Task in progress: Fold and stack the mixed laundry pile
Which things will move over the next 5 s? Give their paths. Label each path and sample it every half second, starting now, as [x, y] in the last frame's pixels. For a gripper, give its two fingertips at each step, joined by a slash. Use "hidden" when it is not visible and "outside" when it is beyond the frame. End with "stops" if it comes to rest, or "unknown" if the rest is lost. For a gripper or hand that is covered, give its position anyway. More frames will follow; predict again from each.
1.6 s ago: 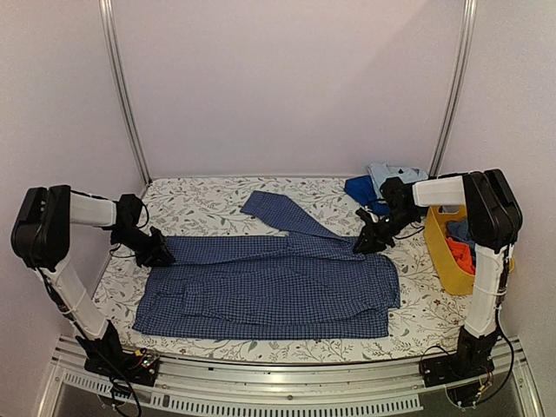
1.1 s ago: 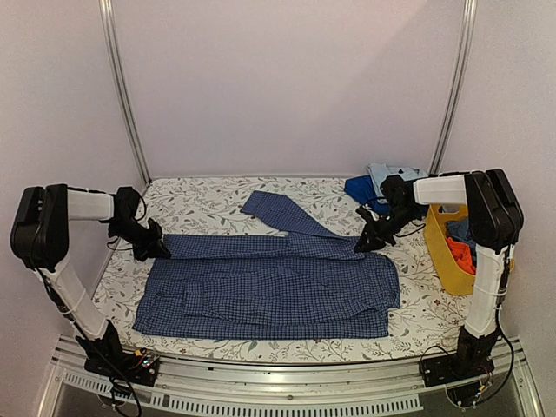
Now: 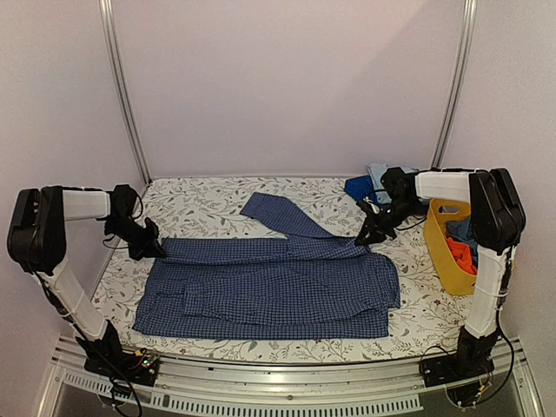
robot's left gripper: [166, 255]/[166, 255] [163, 258]/[163, 258] [162, 255]/[162, 255] [161, 249]/[177, 239] [242, 240]/[249, 237] [230, 255]/[247, 252] [183, 191]/[207, 181] [179, 198]/[203, 187] [178, 205]/[202, 194] [177, 200]/[201, 189] [171, 170]/[196, 163]
robot's right gripper: [356, 245]/[356, 245] [358, 254]/[358, 254] [360, 254]/[361, 254] [358, 251]/[368, 255] [333, 229]/[339, 233] [337, 255]/[345, 258] [285, 177]/[302, 177] [259, 216]/[280, 208] [261, 228]/[280, 216] [272, 221]/[272, 221] [272, 194]/[272, 193]

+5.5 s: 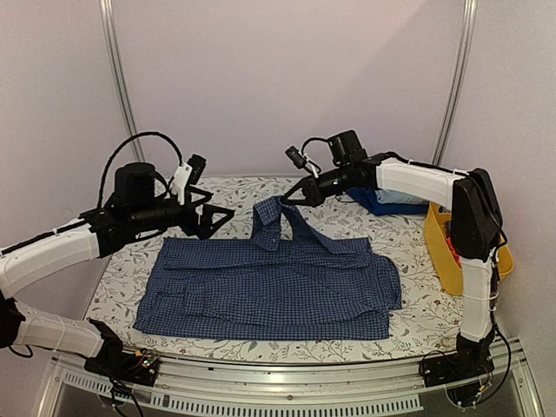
robot's left gripper: [210, 196]/[232, 212] [241, 207]/[262, 237] [254, 194]/[276, 224] [266, 184]/[270, 190] [280, 196]/[280, 196] [316, 244]/[316, 244] [310, 272]/[310, 272] [248, 237]/[248, 237] [215, 258]/[215, 258] [194, 270]/[204, 268] [213, 235]/[240, 239]
robot's right gripper: [282, 201]/[282, 201] [296, 182]/[296, 182] [297, 184]/[297, 185] [299, 188]/[299, 188] [313, 190]/[311, 193] [321, 204]/[323, 207] [313, 242]/[317, 244] [325, 237]/[333, 240] [329, 254]/[340, 256] [332, 240]/[345, 242] [342, 234]/[353, 236]

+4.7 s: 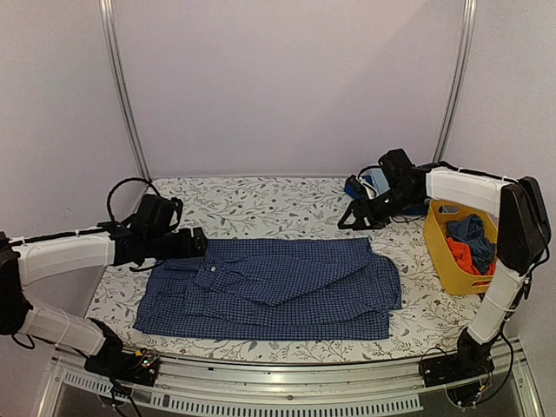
blue checked shirt: [269, 289] [269, 289] [266, 288] [261, 278] [261, 278] [256, 277] [250, 263] [253, 253] [263, 268] [278, 296] [282, 305]
robot's left gripper: [179, 247]/[208, 244] [230, 262]/[254, 268] [209, 266]/[238, 271] [190, 236]/[220, 239] [206, 230]/[235, 236] [202, 233]/[232, 239] [188, 238]/[219, 244] [191, 249]/[212, 257] [204, 265]/[214, 272] [247, 333]/[258, 346] [240, 259]/[255, 262]
robot's right gripper: [339, 227]/[352, 228] [326, 249]/[337, 252] [320, 270]/[330, 272] [296, 220]/[307, 219] [320, 264]/[330, 263] [325, 289]/[327, 288] [305, 234]/[306, 234] [333, 220]/[338, 219] [327, 238]/[333, 238] [337, 252]/[343, 252] [324, 260]/[329, 260]

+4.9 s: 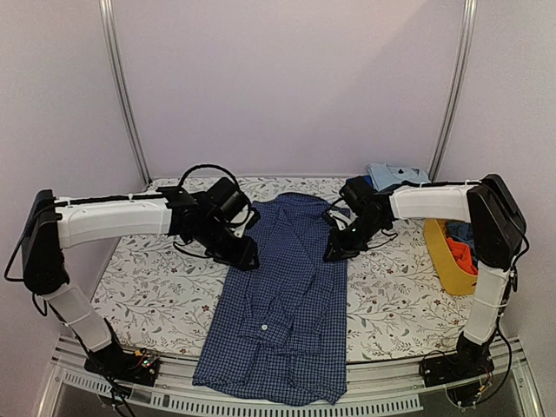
blue checked shirt: [282, 305] [282, 305] [282, 271] [286, 262] [286, 262] [286, 262] [287, 264] [287, 266] [288, 265] [289, 245] [291, 226]
robot's left gripper: [243, 264]/[258, 268] [238, 267]/[248, 267] [241, 235]/[249, 233] [242, 228]/[255, 225] [197, 166]/[225, 164] [197, 259]/[217, 256] [205, 304]/[220, 300] [216, 320]/[225, 317] [231, 321]/[231, 321] [245, 272]/[245, 272] [246, 214]/[246, 214]
robot's right gripper: [325, 260]/[330, 260] [317, 259]/[321, 259] [316, 226]/[320, 225] [318, 213]/[326, 213] [336, 169]/[363, 168] [343, 268]/[359, 274] [336, 320]/[350, 326] [328, 324]/[337, 328] [334, 335]/[334, 335] [329, 280]/[329, 280] [332, 224]/[332, 224]

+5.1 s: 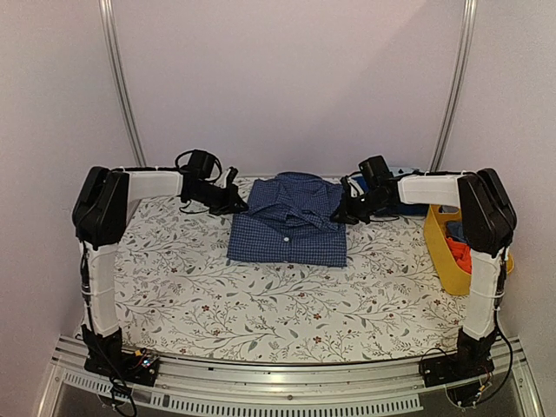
blue checked shirt: [291, 222] [292, 219] [292, 217] [292, 219] [292, 219] [292, 220] [292, 221] [292, 221] [292, 227] [291, 245] [291, 245]
robot's left gripper: [247, 209]/[247, 209] [249, 206]/[249, 206] [246, 203]/[255, 199] [216, 182]/[233, 173] [270, 229]/[281, 221] [249, 248]/[261, 236] [254, 220]/[265, 210] [262, 228]/[274, 219] [250, 250]/[262, 241] [243, 265]/[257, 257] [248, 235]/[263, 227]
robot's right gripper: [331, 220]/[331, 220] [330, 223]/[330, 223] [325, 218]/[338, 223] [328, 190]/[347, 201] [283, 228]/[295, 242] [299, 247]/[307, 264] [293, 210]/[300, 228] [294, 222]/[300, 238] [294, 239]/[301, 253] [291, 262]/[300, 276] [299, 223]/[301, 227]

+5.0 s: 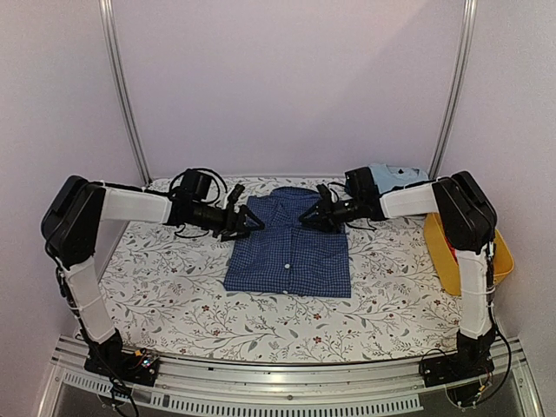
robot's left gripper: [249, 234]/[263, 227] [253, 234]/[268, 227] [267, 227]/[281, 224] [276, 232]/[293, 234] [270, 231]/[279, 232] [293, 222]/[294, 222] [266, 216]/[280, 214] [253, 227]/[263, 222] [252, 237]/[259, 229] [231, 235]/[240, 228] [228, 282]/[236, 276]
robot's right gripper: [298, 222]/[301, 226] [292, 236]/[293, 237] [291, 236]/[292, 237] [295, 235]/[296, 235] [296, 235]/[296, 235] [294, 233]/[294, 233] [307, 216]/[310, 219] [314, 229]/[319, 236] [317, 232]/[321, 239] [326, 223]/[331, 232] [320, 275]/[326, 283]

